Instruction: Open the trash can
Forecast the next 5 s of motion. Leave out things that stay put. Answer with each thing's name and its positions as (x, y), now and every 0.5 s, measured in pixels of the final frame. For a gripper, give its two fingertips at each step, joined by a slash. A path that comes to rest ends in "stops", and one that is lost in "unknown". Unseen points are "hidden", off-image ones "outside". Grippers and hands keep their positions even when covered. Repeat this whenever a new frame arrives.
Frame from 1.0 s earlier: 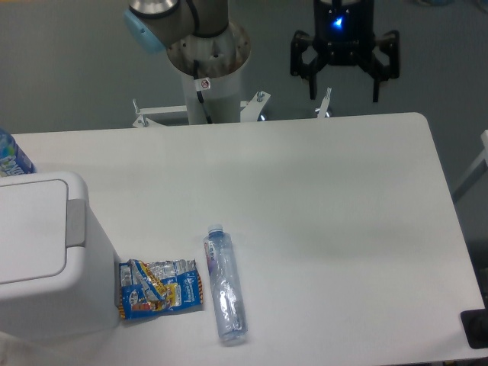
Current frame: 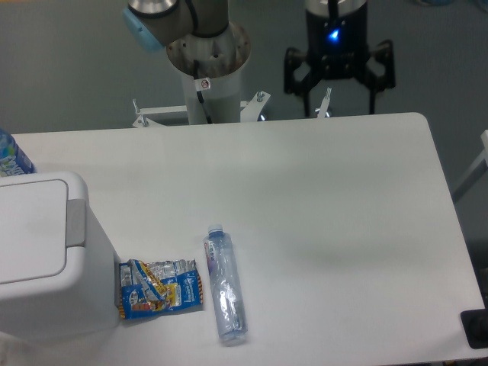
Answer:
gripper: (373, 108)/(314, 112) (327, 148)/(269, 156) (293, 176)/(236, 193) (228, 205)/(168, 213) (186, 216)/(125, 221) (155, 222)/(93, 224) (145, 224)/(84, 225) (144, 226)/(83, 227) (144, 226)/(84, 227) (145, 226)/(84, 228) (142, 225)/(78, 226)

